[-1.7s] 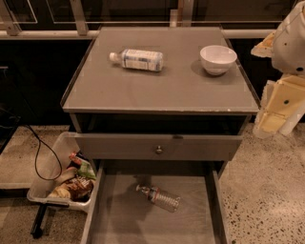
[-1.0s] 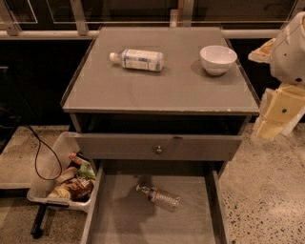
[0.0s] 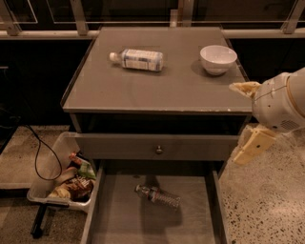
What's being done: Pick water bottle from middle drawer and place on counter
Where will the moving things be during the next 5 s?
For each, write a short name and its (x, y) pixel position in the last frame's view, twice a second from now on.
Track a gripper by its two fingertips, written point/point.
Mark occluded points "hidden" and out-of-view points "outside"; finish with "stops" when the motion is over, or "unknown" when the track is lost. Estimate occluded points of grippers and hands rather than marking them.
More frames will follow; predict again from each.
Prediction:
robot gripper with yellow fingers: (229, 86)/(235, 161) (224, 93)/(226, 168) (214, 112)/(212, 181) (205, 134)/(199, 196) (198, 153)/(191, 210) (193, 158)/(186, 214) (186, 168)/(179, 220) (179, 177)/(172, 227) (171, 185)/(163, 232) (170, 178)/(161, 223) (169, 172)/(158, 215)

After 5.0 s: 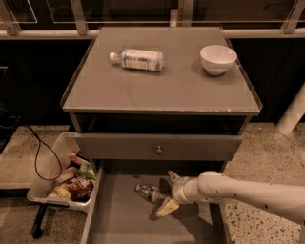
clear water bottle with red-striped label: (159, 197) (159, 197) (159, 197) (157, 198) (154, 199) (158, 197) (166, 192) (178, 181) (186, 162) (191, 149) (194, 130)
robot gripper with yellow fingers: (169, 172)/(158, 215) (168, 179)/(158, 217) (167, 186)/(157, 220) (165, 190)/(157, 214) (162, 193)/(158, 209) (167, 191)/(163, 206) (174, 187)/(173, 203) (186, 174)/(184, 191) (196, 155)/(194, 173) (202, 142)/(200, 162) (205, 121)/(203, 143)

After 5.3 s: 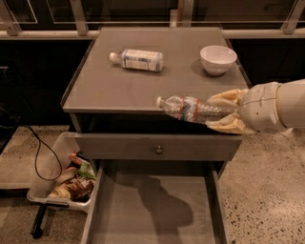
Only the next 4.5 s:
clear water bottle with red-striped label: (197, 111) (192, 102) (185, 80) (181, 68) (181, 70) (177, 74) (176, 76) (175, 77) (173, 82) (172, 85)
robot gripper with yellow fingers: (208, 100)/(206, 124) (204, 92)/(202, 115) (199, 71)/(195, 93) (195, 60)/(190, 79) (192, 63)/(186, 79) (187, 68)/(181, 83) (186, 69)/(180, 84) (186, 68)/(179, 87) (189, 64)/(180, 96) (191, 62)/(180, 102)

